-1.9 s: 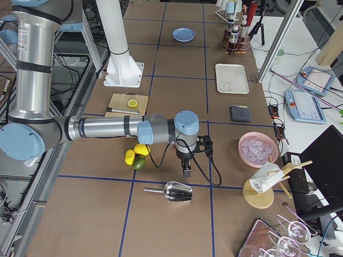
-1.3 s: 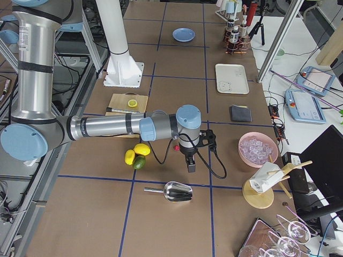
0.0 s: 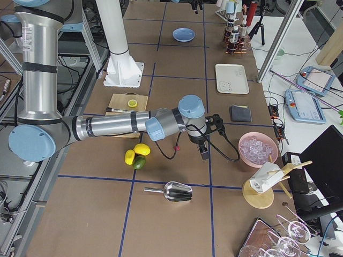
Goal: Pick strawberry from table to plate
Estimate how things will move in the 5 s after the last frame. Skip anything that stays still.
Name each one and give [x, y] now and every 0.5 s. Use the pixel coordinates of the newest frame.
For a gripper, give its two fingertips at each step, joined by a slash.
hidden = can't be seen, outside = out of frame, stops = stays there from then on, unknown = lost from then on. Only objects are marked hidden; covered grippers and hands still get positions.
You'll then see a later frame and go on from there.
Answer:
blue plate: [184, 35] [184, 35] [184, 35] [183, 35] [182, 36] [181, 48] [181, 62] [180, 74] stops
robot's left gripper: [199, 13]/[195, 17] [190, 22]/[187, 25] [185, 29]/[184, 31] [183, 32]/[183, 33] [183, 33]/[183, 33] [192, 39]/[192, 39] [186, 62]/[186, 62] [182, 69]/[182, 69] [183, 68]/[182, 69] [197, 43]/[193, 47] [209, 6]/[205, 11]
robot's right gripper: [199, 140]/[205, 157] [199, 140]/[205, 157] [198, 141]/[204, 158] [198, 141]/[204, 158] [198, 141]/[204, 158] [198, 140]/[204, 157] [198, 140]/[203, 157] [198, 141]/[203, 157] [198, 140]/[203, 157] [198, 136]/[205, 152] [200, 130]/[207, 145]

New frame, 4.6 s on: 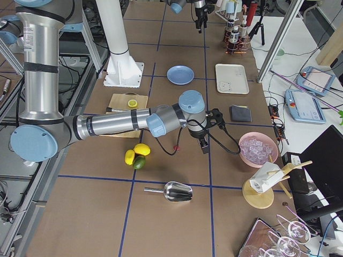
red strawberry: [176, 148] [176, 148] [176, 148] [176, 148] [176, 148] [176, 148] [176, 148] [179, 131] [183, 102] [187, 74] [184, 75]
robot's left gripper: [203, 31]/[198, 36] [207, 0]/[203, 5] outside stops
robot's right gripper: [199, 134]/[205, 150] [200, 129]/[207, 144] [196, 124]/[202, 139] [186, 129]/[190, 143] [179, 137]/[183, 149] [176, 140]/[180, 151] [176, 143]/[179, 150] [180, 133]/[182, 137] [188, 95]/[190, 98] [187, 72]/[188, 75] [183, 72]/[184, 74]

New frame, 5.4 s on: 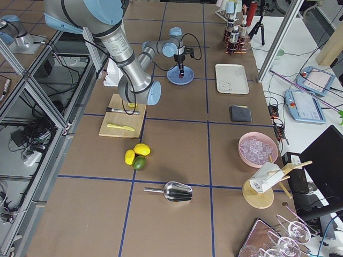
robot's right gripper: [182, 74]/[182, 76] [182, 73]/[182, 77] [193, 66]/[196, 74] [217, 86]/[224, 96] [225, 123]/[235, 136] [207, 163]/[214, 181] [188, 181]/[191, 201] [188, 180]/[191, 199] [191, 176]/[194, 195] stops

